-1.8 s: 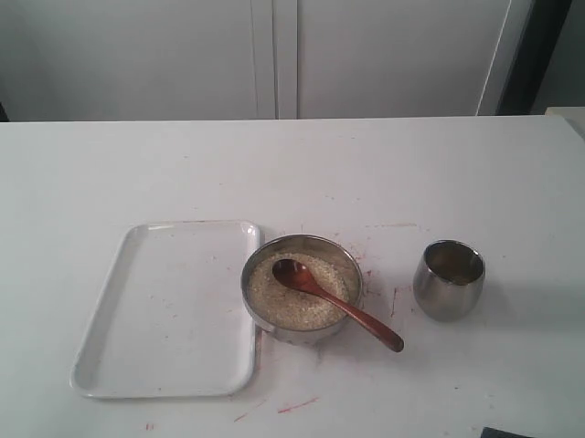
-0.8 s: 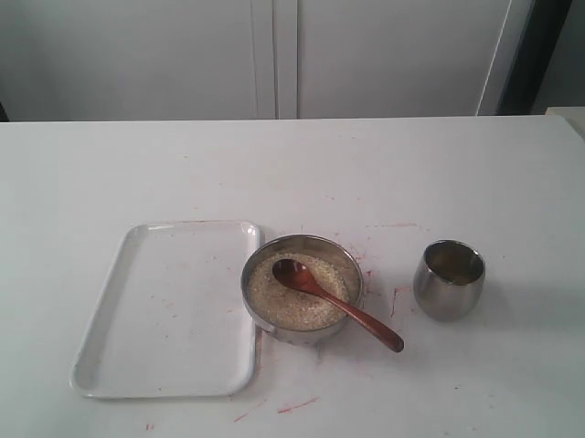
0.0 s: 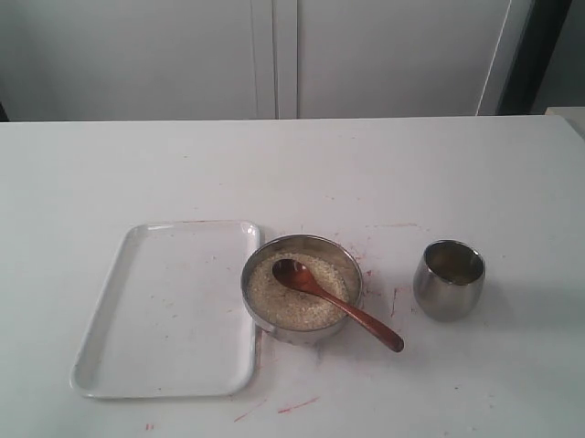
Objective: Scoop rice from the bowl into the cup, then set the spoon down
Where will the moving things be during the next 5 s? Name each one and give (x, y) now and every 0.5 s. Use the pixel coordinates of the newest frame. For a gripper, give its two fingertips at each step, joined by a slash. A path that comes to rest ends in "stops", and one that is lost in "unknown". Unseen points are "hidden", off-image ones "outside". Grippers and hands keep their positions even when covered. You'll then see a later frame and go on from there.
robot's right gripper: outside outside (480, 5)/(480, 5) (463, 128)/(463, 128) (373, 255)/(373, 255) (362, 300)/(376, 267) (346, 344)/(364, 297) (363, 343)/(382, 301) (361, 349)/(379, 308) (365, 360)/(381, 319) (373, 351)/(388, 317)

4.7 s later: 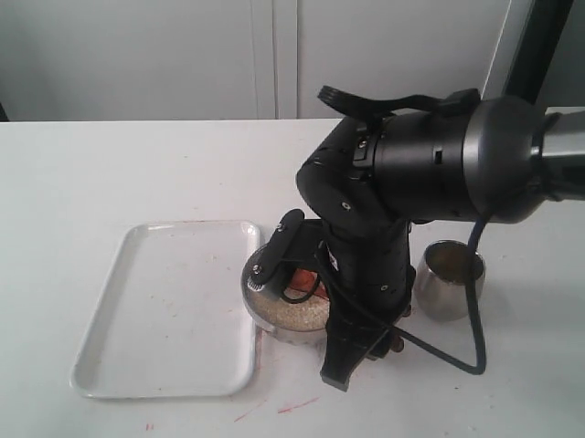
brown wooden spoon: (335, 303) (335, 303) (336, 306) (335, 308) (337, 296) (347, 268) (353, 244) (352, 250) (346, 269) (345, 279) (344, 288)
robot's right gripper: (367, 358)/(383, 316) (372, 351)/(386, 320) (369, 362)/(384, 332) (380, 355)/(388, 338) (395, 336)/(403, 319) (443, 287)/(448, 269) (424, 249)/(425, 229) (424, 235)/(422, 216) (417, 243)/(414, 225) (417, 257)/(413, 239) (417, 267)/(412, 249)

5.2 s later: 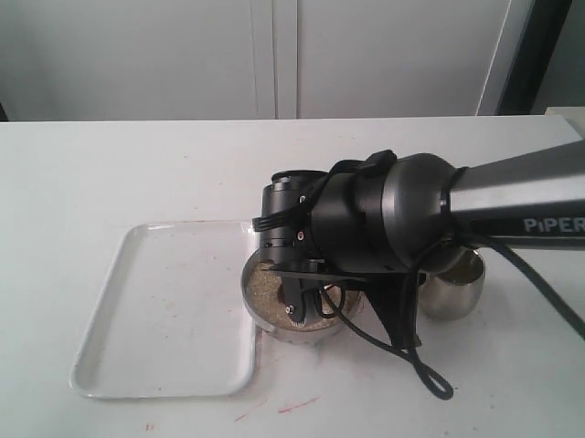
brown wooden spoon: (344, 292) (342, 293) (341, 294) (340, 296) (381, 257) (422, 218) (480, 239) (504, 245) (524, 240) (538, 237) (539, 234)
robot's right gripper: (416, 275)/(411, 257) (415, 293)/(411, 275) (413, 300)/(413, 282) (410, 310)/(411, 291) (439, 284)/(445, 266) (491, 266)/(499, 248) (559, 285)/(567, 266) outside outside outside outside

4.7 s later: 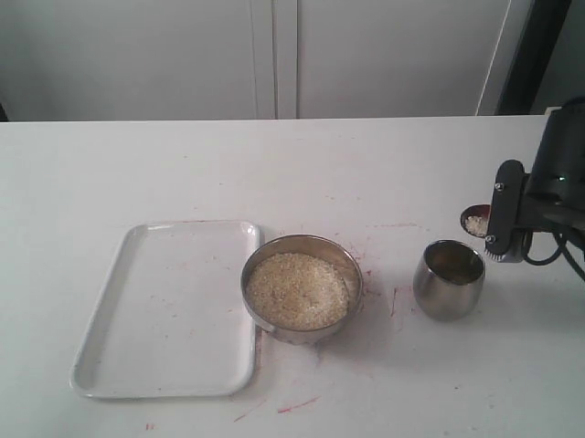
brown wooden spoon: (541, 229) (537, 237) (539, 232) (532, 231) (510, 238) (505, 240) (510, 233) (515, 233) (509, 235) stops

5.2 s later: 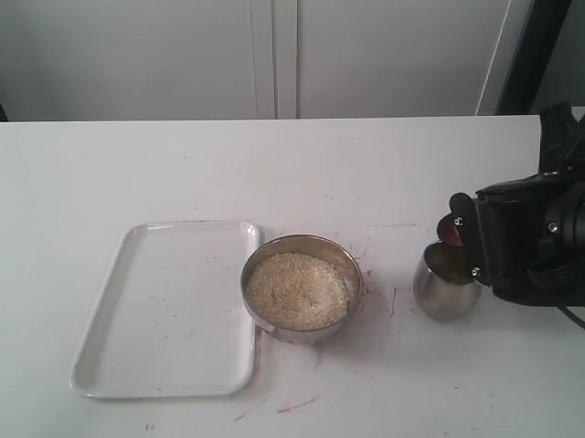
brown wooden spoon: (505, 234) (482, 177) (386, 64) (295, 33) (210, 26) (172, 16) hidden hidden (55, 64) (56, 162) (85, 228)
robot's right gripper: outside (578, 202)/outside (375, 140)/(394, 132) (287, 41)/(307, 48) (113, 82)/(138, 84) (127, 60)/(149, 51) outside outside (111, 154)/(128, 130) (163, 239)/(177, 218) (130, 296)/(149, 281)

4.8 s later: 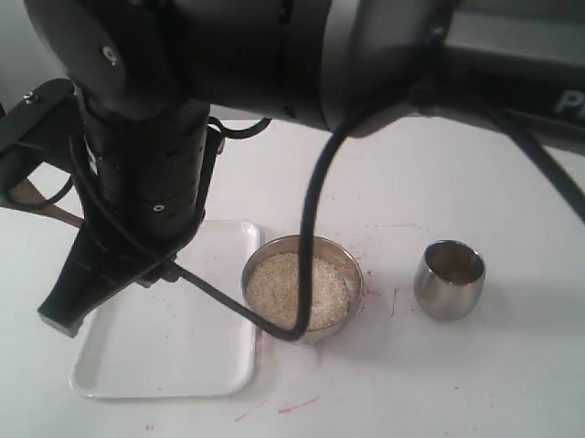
brown wooden spoon: (69, 219) (107, 242) (126, 257) (133, 265) (140, 283) (141, 296) (142, 303) (148, 309) (153, 315) (156, 317) (167, 328)
robot's right gripper: (141, 280)/(157, 261) (144, 292)/(165, 284) (113, 338)/(136, 334) (139, 321)/(159, 317) (163, 355)/(182, 346) (175, 350)/(193, 339) (182, 364)/(198, 352) (191, 369)/(206, 356) (194, 371)/(208, 359) (196, 368)/(211, 355) (196, 369)/(213, 353)

